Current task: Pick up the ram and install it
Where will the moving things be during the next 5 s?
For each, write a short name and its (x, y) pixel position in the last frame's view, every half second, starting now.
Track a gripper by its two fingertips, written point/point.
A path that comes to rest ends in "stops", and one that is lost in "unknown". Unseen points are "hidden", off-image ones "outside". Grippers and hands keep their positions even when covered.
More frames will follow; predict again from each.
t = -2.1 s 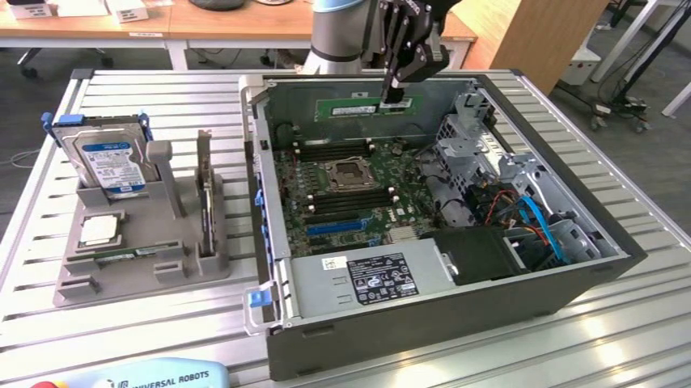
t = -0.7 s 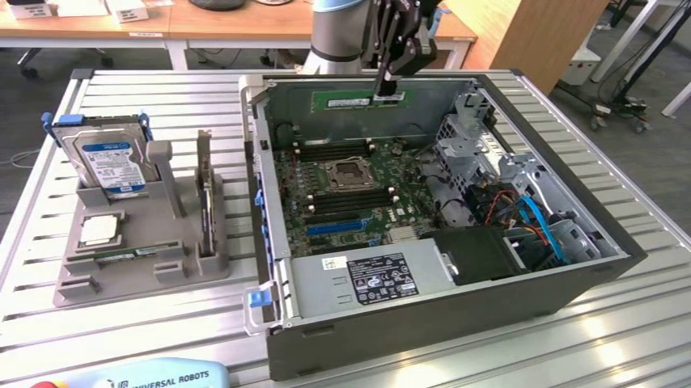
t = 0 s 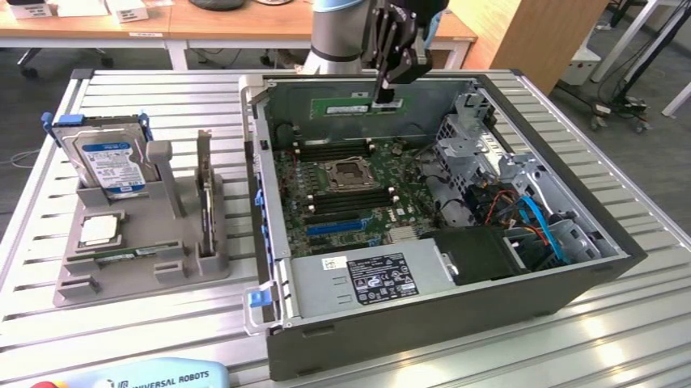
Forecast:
green RAM stick: (360, 108) (359, 112) (361, 114) (366, 114) (369, 115) (370, 117) (371, 118) (371, 122) (370, 127) stops
gripper: (381, 98)/(382, 98) (380, 103)/(380, 104) (379, 106)/(380, 107) (384, 106)/(385, 107) (392, 106)/(392, 107) (392, 106)/(392, 107) (393, 108)/(394, 109) (392, 112)/(392, 113) (391, 118)/(391, 118) stops

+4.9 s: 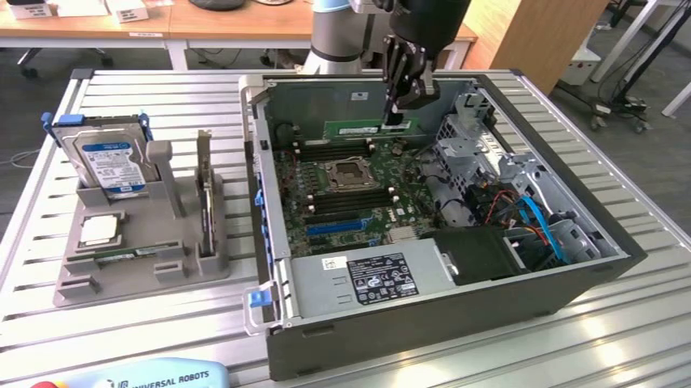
green RAM stick: (370, 129) (371, 131) (371, 133) (372, 135) (373, 137) (373, 137) (373, 137) (372, 140) (371, 144) (371, 148) (370, 151)
gripper: (390, 120)/(390, 121) (394, 120)/(394, 121) (393, 123)/(393, 124) (391, 128)/(392, 129) (391, 129)/(392, 129) (391, 129)/(391, 129) (391, 129)/(392, 129) (391, 131)/(391, 132) (390, 136)/(391, 137) (389, 141)/(390, 141) (389, 143)/(389, 144)

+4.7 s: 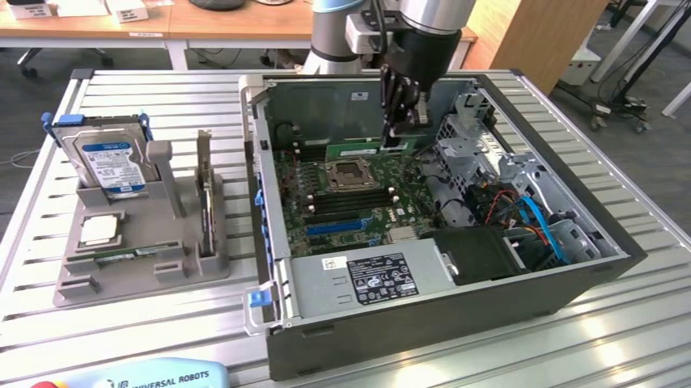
green RAM stick: (370, 150) (370, 151) (370, 152) (370, 153) (370, 155) (370, 157) (370, 160) (369, 164) stops
gripper: (389, 142)/(389, 143) (389, 143)/(389, 144) (389, 145)/(390, 146) (390, 146)/(390, 146) (389, 147)/(390, 147) (388, 150)/(389, 150) (387, 153)/(388, 154) (386, 157)/(386, 157) (385, 160)/(385, 161) stops

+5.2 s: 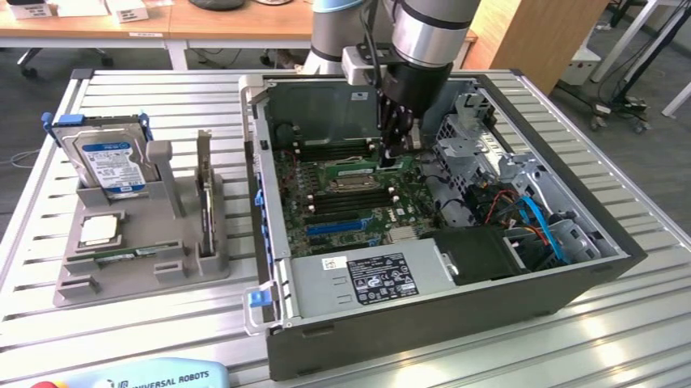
green RAM stick: (368, 169) (367, 171) (366, 174) (365, 176) (364, 179) (363, 181) (363, 182) (362, 183) (361, 185) stops
gripper: (385, 163)/(385, 163) (385, 163)/(385, 164) (384, 167)/(384, 167) (383, 170)/(383, 170) (382, 172)/(383, 173) (382, 175)/(382, 175) (381, 175)/(382, 176) (380, 176)/(381, 176) (379, 177)/(380, 178) stops

